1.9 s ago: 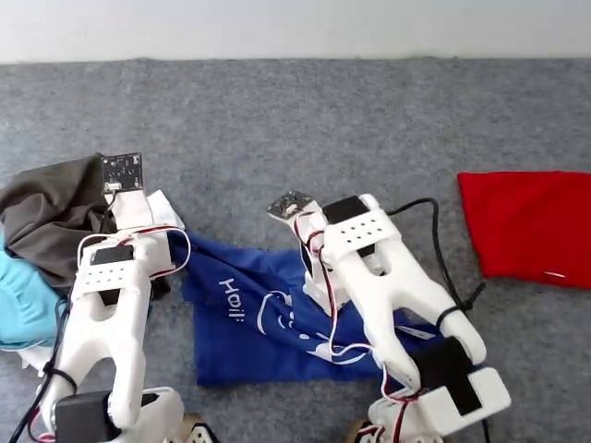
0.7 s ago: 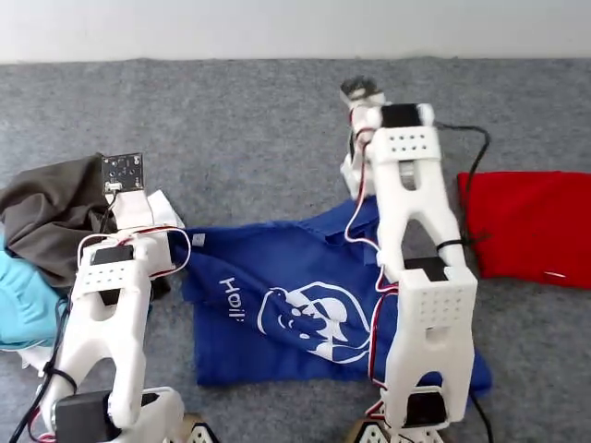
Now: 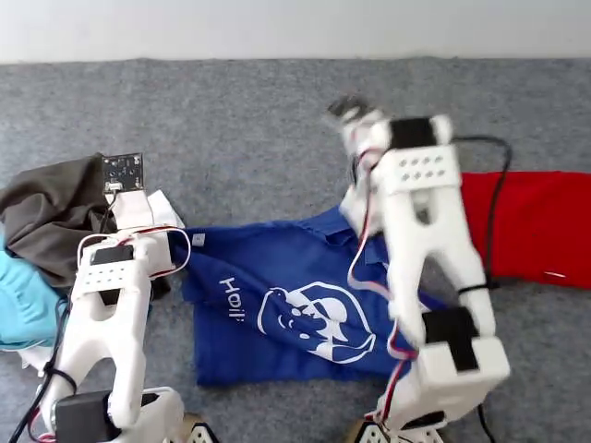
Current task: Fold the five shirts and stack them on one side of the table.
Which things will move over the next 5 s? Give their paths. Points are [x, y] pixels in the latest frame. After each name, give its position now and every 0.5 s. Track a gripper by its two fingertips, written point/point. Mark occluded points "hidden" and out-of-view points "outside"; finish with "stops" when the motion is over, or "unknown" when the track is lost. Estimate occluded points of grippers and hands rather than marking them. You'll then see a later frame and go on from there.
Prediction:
blue printed T-shirt: [328, 303] [328, 303] [330, 299] [330, 299] [330, 297] [332, 292] [332, 290] [333, 300] [334, 310] stops
right gripper: [364, 236]/[389, 224] [362, 267]/[383, 257] [384, 257]/[404, 247] [351, 243]/[371, 233] [324, 218]/[344, 209] [310, 162]/[332, 152] [339, 187]/[360, 178] [365, 243]/[384, 233] [379, 272]/[397, 260] [354, 222]/[375, 209] [337, 218]/[357, 208]

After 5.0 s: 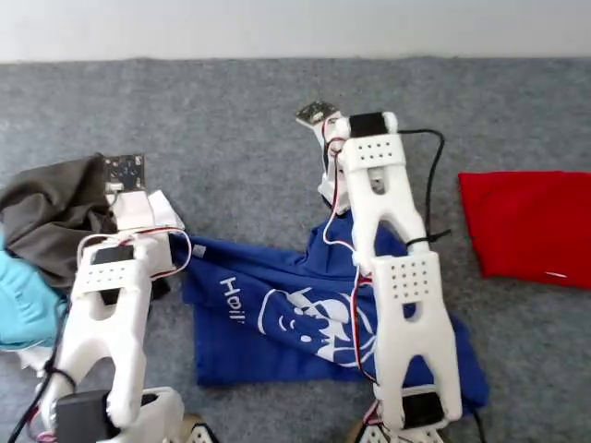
blue printed T-shirt: [334, 310] [334, 310] [334, 310] [334, 310] [342, 259] [352, 196] [358, 220] [359, 284] [352, 297] [337, 225] [339, 199]
left gripper: [162, 237]/[168, 237] [162, 237]/[168, 237] [162, 237]/[168, 237] [162, 237]/[168, 237] [123, 186]/[131, 188] [75, 122]/[86, 125] [68, 139]/[81, 145] [80, 189]/[94, 196] [92, 186]/[106, 193] [154, 113]/[165, 116] [182, 78]/[191, 80]
right gripper: [337, 218]/[357, 208] [342, 218]/[354, 212] [346, 219]/[353, 214] [349, 217]/[357, 213] [425, 140]/[434, 136] [519, 43]/[530, 41] [569, 88]/[579, 84] [582, 202]/[589, 198] [572, 223]/[580, 220] [517, 56]/[528, 55] [472, 30]/[482, 30]

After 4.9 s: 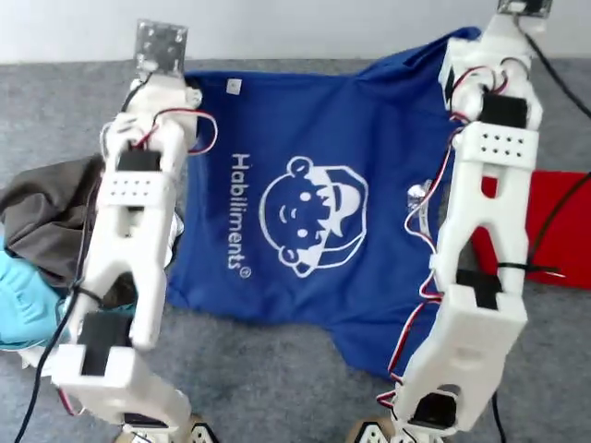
blue printed T-shirt: [337, 201] [344, 189] [338, 240] [341, 251] [344, 261] stops
left gripper: [178, 78]/[187, 80] [195, 78]/[203, 80] [198, 151]/[206, 154] [194, 202]/[202, 204] [190, 252]/[198, 255] [185, 266]/[192, 269] [179, 280]/[187, 283] [161, 235]/[191, 253] [174, 206]/[204, 214] [178, 208]/[205, 210] [184, 211]/[211, 216]
right gripper: [471, 34]/[481, 34] [477, 13]/[487, 13] [416, 137]/[425, 134] [434, 217]/[444, 214] [453, 298]/[463, 293] [444, 328]/[452, 323] [434, 358]/[442, 353] [437, 330]/[459, 318] [431, 279]/[456, 272] [428, 251]/[453, 249] [436, 243]/[461, 240]

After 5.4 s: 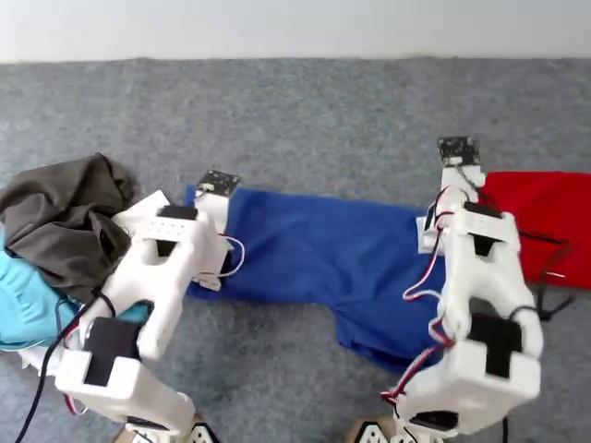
blue printed T-shirt: [343, 267] [343, 267] [343, 267] [343, 267] [343, 267] [343, 267] [335, 260] [327, 251] [318, 242] stops
left gripper: [192, 275]/[218, 281] [192, 251]/[216, 257] [193, 228]/[218, 231] [191, 216]/[214, 218] [191, 217]/[213, 219] [191, 217]/[213, 219] [191, 217]/[213, 219] [191, 217]/[213, 219] [191, 217]/[213, 219] [189, 223]/[211, 226] [201, 257]/[227, 263]
right gripper: [428, 250]/[452, 248] [433, 241]/[457, 239] [428, 234]/[452, 228] [402, 272]/[421, 257] [383, 357]/[394, 339] [378, 365]/[387, 350] [377, 324]/[385, 312] [377, 272]/[384, 262] [377, 220]/[383, 212] [367, 222]/[384, 206] [350, 233]/[367, 218]

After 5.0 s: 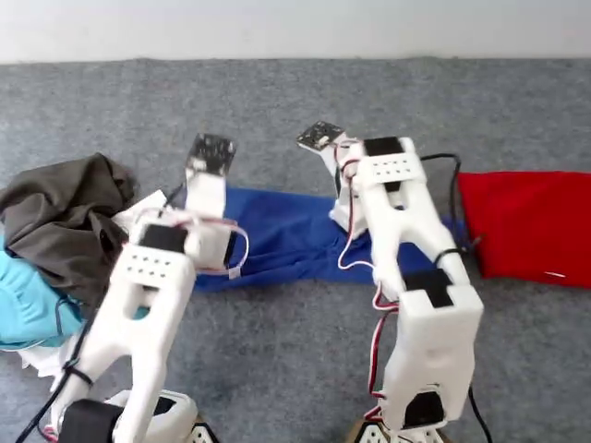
blue printed T-shirt: [318, 242] [318, 242] [318, 242] [318, 242] [318, 242] [318, 242] [309, 241] [298, 239] [271, 231] [313, 231] [348, 233]
dark grey shirt: [74, 229] [74, 229] [74, 229] [67, 230] [59, 231] [51, 232] stops
turquoise shirt: [52, 303] [52, 303] [52, 303] [48, 308] [43, 315] [38, 322] stops
white shirt: [107, 277] [107, 277] [107, 277] [95, 279] [79, 282] [64, 285] stops
left gripper: [201, 257]/[227, 263] [194, 288]/[220, 297] [119, 269]/[147, 268] [120, 259]/[150, 258] [141, 250]/[171, 253] [162, 242]/[193, 248] [166, 238]/[189, 243] [166, 235]/[178, 237] [164, 193]/[173, 193] [298, 196]/[307, 199] [380, 224]/[392, 230]
right gripper: [350, 233]/[367, 218] [347, 212]/[368, 197] [374, 208]/[394, 192] [385, 210]/[406, 193] [392, 213]/[413, 196] [399, 216]/[420, 199] [404, 220]/[425, 203] [408, 224]/[430, 207] [458, 224]/[484, 208] [512, 234]/[540, 226] [533, 241]/[561, 238]

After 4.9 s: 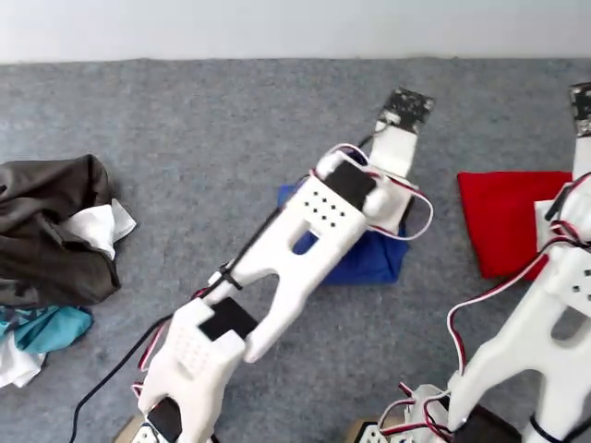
left gripper: [380, 227]/[388, 231] [380, 212]/[409, 227] [231, 155]/[258, 159] [235, 228]/[257, 232] [228, 234]/[251, 239] [227, 234]/[250, 239] [227, 234]/[250, 239] [227, 234]/[250, 239] [243, 213]/[266, 218] [289, 201]/[311, 208] [286, 190]/[309, 197]
right gripper: [536, 242]/[564, 238] [522, 240]/[550, 235] [417, 217]/[440, 200] [350, 197]/[371, 184] [346, 205]/[364, 193] [344, 201]/[354, 195] [370, 243]/[378, 236] [403, 296]/[412, 289] [410, 269]/[431, 253] [398, 293]/[419, 279] [402, 269]/[425, 257]

